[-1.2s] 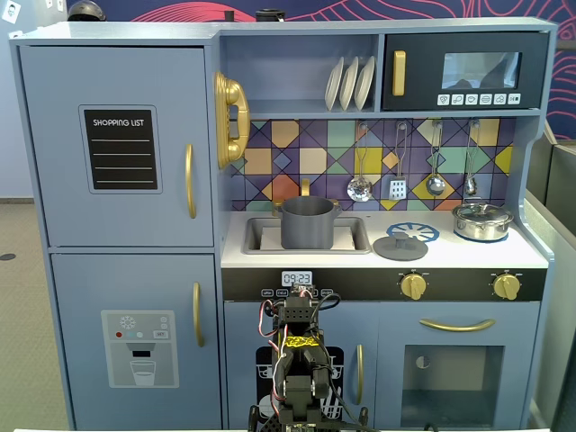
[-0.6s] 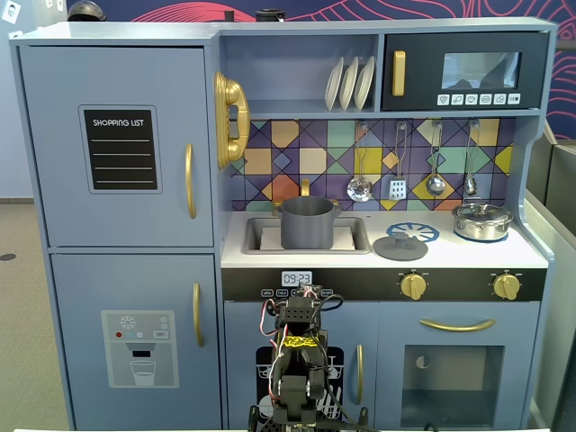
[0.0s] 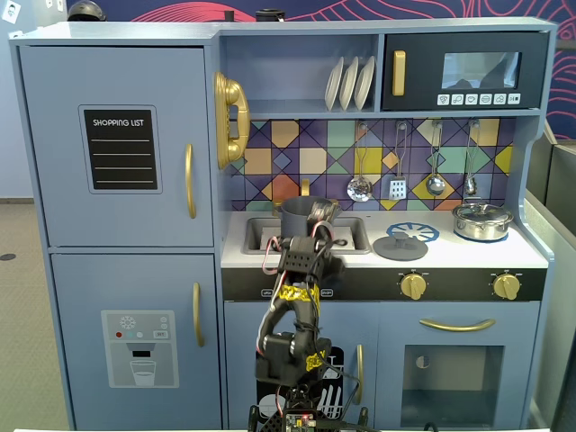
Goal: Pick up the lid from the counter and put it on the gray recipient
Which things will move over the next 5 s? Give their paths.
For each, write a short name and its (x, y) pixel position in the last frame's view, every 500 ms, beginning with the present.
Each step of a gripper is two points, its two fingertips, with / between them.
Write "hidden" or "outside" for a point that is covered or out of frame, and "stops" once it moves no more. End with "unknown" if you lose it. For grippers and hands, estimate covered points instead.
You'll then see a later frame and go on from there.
gray pot lid: (400, 247) (400, 247) (400, 247) (400, 247) (400, 247) (399, 243) (397, 238) (386, 216) (345, 194) (314, 194) (308, 200)
black robot gripper: (334, 259)/(322, 257) (392, 239)/(361, 233) (404, 242)/(377, 236) (413, 242)/(389, 237) (415, 241)/(394, 237) (410, 237)/(393, 233) (404, 232)/(391, 229) (391, 209)/(379, 207) (350, 188)/(338, 186) (320, 187)/(307, 187) (315, 192)/(302, 192)

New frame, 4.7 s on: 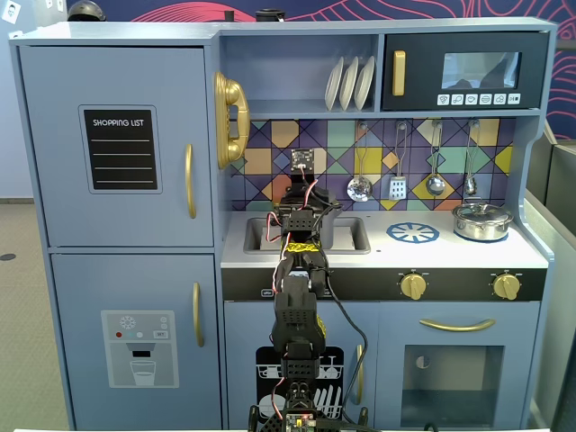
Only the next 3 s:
black robot gripper: (314, 190)/(301, 190) (316, 194)/(302, 194) (319, 196)/(302, 195) (323, 197)/(301, 196) (318, 208)/(299, 207) (306, 262)/(296, 262) (308, 319)/(299, 319)

